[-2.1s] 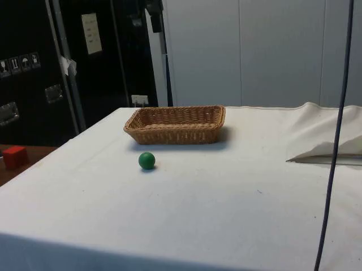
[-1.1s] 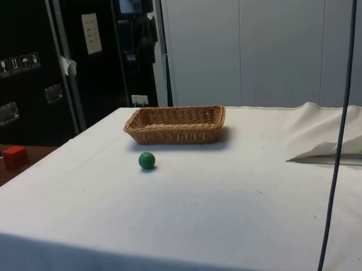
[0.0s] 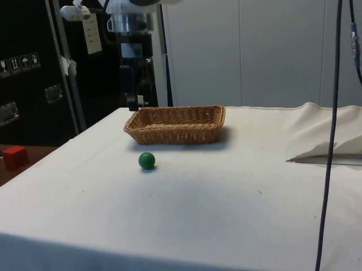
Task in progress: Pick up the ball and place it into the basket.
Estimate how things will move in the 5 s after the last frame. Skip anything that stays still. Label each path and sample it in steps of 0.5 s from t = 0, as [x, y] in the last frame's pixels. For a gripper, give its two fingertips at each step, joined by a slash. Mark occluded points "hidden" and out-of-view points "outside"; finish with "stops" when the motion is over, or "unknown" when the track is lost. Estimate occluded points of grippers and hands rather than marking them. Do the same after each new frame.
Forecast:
green ball: [147, 161] [147, 161] [147, 161] [147, 161] [147, 161] [147, 161] [147, 161] [147, 161] [147, 161] [142, 148] [139, 132]
black robot gripper: [134, 109]/[147, 99] [134, 121]/[147, 111] [136, 133]/[148, 122] [138, 145]/[150, 133] [139, 155]/[151, 141] [141, 165]/[153, 150] [142, 167]/[153, 151] [142, 167]/[153, 151] [144, 167]/[151, 156] [139, 154]/[146, 145] [136, 138]/[143, 130]

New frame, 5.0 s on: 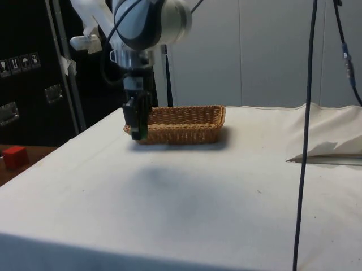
green ball: [139, 132] [139, 120] [142, 114] [148, 112] [153, 112] [158, 117] [159, 121] [157, 124] [155, 123] stops
black robot gripper: [136, 138]/[143, 130] [135, 125]/[142, 118] [138, 118]/[145, 112] [144, 117]/[151, 110] [150, 116]/[156, 110] [155, 121]/[161, 115] [155, 124]/[163, 117] [152, 118]/[164, 109] [149, 104]/[163, 96] [145, 90]/[159, 83] [141, 79]/[155, 72]

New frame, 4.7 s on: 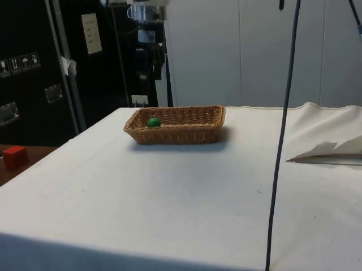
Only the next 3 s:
black robot gripper: [144, 85]/[158, 78] [139, 75]/[153, 68] [137, 73]/[150, 66] [137, 76]/[149, 67] [139, 78]/[150, 70] [140, 81]/[152, 74] [141, 83]/[153, 77]

